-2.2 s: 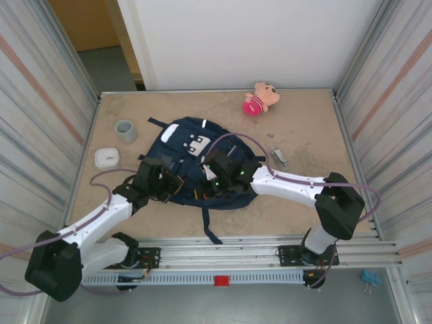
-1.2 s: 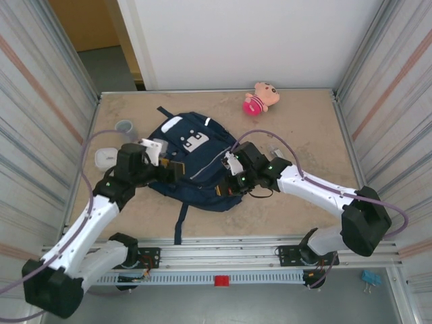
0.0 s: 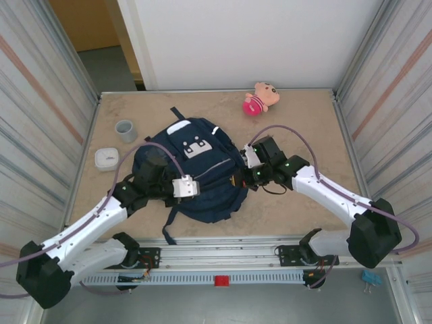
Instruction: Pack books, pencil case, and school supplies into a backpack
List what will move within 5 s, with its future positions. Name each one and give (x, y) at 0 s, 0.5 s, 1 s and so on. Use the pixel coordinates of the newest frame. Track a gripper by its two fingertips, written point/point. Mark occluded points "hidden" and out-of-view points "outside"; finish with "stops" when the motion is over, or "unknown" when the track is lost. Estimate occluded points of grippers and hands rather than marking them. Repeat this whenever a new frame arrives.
navy blue backpack: (192, 170) (194, 171) (200, 176) (199, 176) stops
robot's left gripper: (194, 186)/(194, 190) (181, 179)/(186, 199) (196, 191)/(198, 204) (190, 190)/(190, 190) (195, 186)/(199, 205) (199, 181)/(204, 193) (202, 192)/(202, 193) (196, 192)/(197, 192) stops
robot's right gripper: (234, 180)/(235, 180) (216, 199)/(216, 199) (213, 199)/(213, 199) (226, 188)/(226, 188) (225, 193)/(225, 193) (227, 191)/(235, 190) (227, 199)/(237, 195) (222, 198)/(230, 194) (220, 198)/(227, 194) (218, 198)/(226, 193) (219, 198)/(223, 195)

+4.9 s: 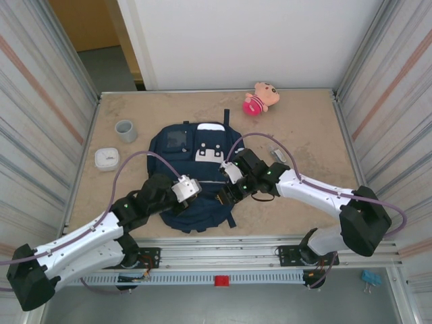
robot's left gripper: (196, 190)/(196, 190) (195, 189)/(196, 189) (194, 183)/(200, 194) (204, 183)/(207, 194) (206, 190)/(206, 191) (200, 187)/(200, 187) (201, 184)/(208, 199) (210, 193)/(210, 194) (204, 196)/(205, 197) (201, 191)/(204, 203) (186, 177)/(195, 197)
robot's right gripper: (219, 198)/(224, 195) (215, 201)/(221, 198) (216, 203)/(217, 202) (217, 200)/(217, 199) (219, 197)/(219, 197) (232, 188)/(233, 188) (224, 198)/(224, 197) (227, 193)/(227, 193) (236, 178)/(237, 178) (236, 167)/(241, 168) (248, 171)/(257, 170)

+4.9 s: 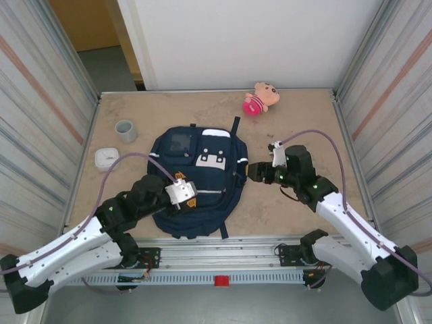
robot's left gripper: (186, 178)/(195, 198) (187, 178)/(194, 200) (180, 179)/(185, 201) (182, 183)/(184, 206) (186, 189)/(187, 210) (191, 190)/(191, 190) (189, 193)/(190, 194) (188, 190)/(188, 190) stops
robot's right gripper: (247, 167)/(257, 166) (250, 182)/(261, 183) (246, 175)/(259, 174) (240, 175)/(251, 172) (237, 175)/(246, 171) (234, 179)/(243, 175) (226, 175)/(233, 170) (223, 181)/(228, 176) (232, 192)/(234, 184) (222, 195)/(228, 187) (225, 190)/(227, 188)

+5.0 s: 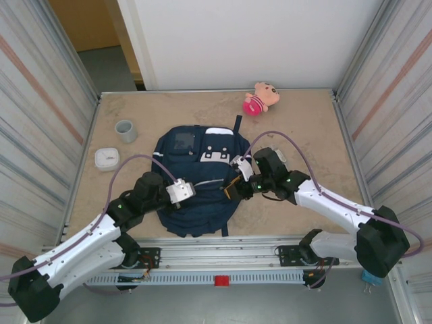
navy blue backpack: (200, 180) (205, 179) (215, 178) stops
robot's left gripper: (190, 190)/(190, 190) (191, 187)/(191, 187) (194, 186)/(194, 186) (198, 186)/(198, 186) (197, 186)/(198, 187) (194, 182)/(197, 188) (190, 175)/(201, 183) (199, 189)/(211, 193) (197, 191)/(208, 194) (201, 195)/(212, 197) (207, 193)/(208, 193)
robot's right gripper: (225, 190)/(228, 186) (224, 193)/(224, 192) (205, 204)/(209, 200) (225, 191)/(236, 179) (231, 193)/(236, 175) (225, 183)/(225, 182) (223, 184)/(223, 183) stops

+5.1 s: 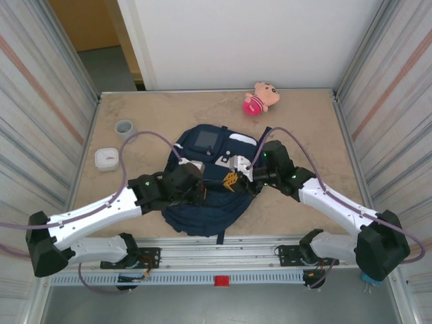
navy blue backpack: (213, 180) (217, 181) (221, 183) (222, 184) (223, 185) (225, 186) (229, 185) (231, 184) stops
robot's left gripper: (202, 191)/(203, 191) (192, 190)/(192, 190) (201, 192)/(202, 192) (189, 182)/(189, 182) (189, 184)/(190, 184) (189, 182)/(189, 182) (190, 172)/(195, 173) (168, 165)/(182, 167) (208, 185)/(216, 209) (221, 182)/(226, 202) (220, 173)/(225, 199)
robot's right gripper: (224, 181)/(224, 181) (232, 185)/(236, 170) (211, 189)/(213, 177) (228, 179)/(228, 178) (214, 197)/(217, 178) (210, 184)/(210, 182) (218, 184)/(219, 182) (226, 176)/(231, 162) (276, 151)/(291, 155) (270, 170)/(283, 177) (263, 171)/(275, 178)

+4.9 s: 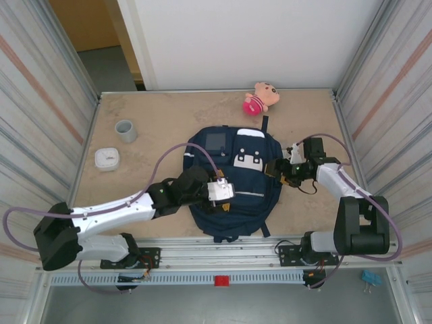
navy blue backpack: (232, 182) (232, 182) (232, 182) (232, 182) (222, 186) (212, 188) stops
small translucent stapler: (284, 157) (284, 157) (284, 157) (284, 157) (284, 157) (284, 157) (284, 157) (284, 156) (281, 153) (252, 167) (223, 189)
robot's left gripper: (224, 176)/(229, 202) (209, 172)/(212, 198) (211, 179)/(210, 203) (217, 177)/(217, 193) (220, 183)/(220, 184) (199, 175)/(200, 176) (195, 173)/(196, 174) (194, 172)/(195, 173) (194, 171)/(195, 172) (197, 170)/(198, 171) (202, 172)/(203, 173)
robot's right gripper: (266, 171)/(278, 178) (263, 167)/(275, 172) (266, 166)/(279, 173) (268, 169)/(280, 176) (259, 175)/(270, 181) (241, 151)/(253, 155) (278, 147)/(295, 150) (276, 156)/(290, 156) (280, 158)/(290, 158) (251, 156)/(260, 150) (225, 204)/(226, 190)

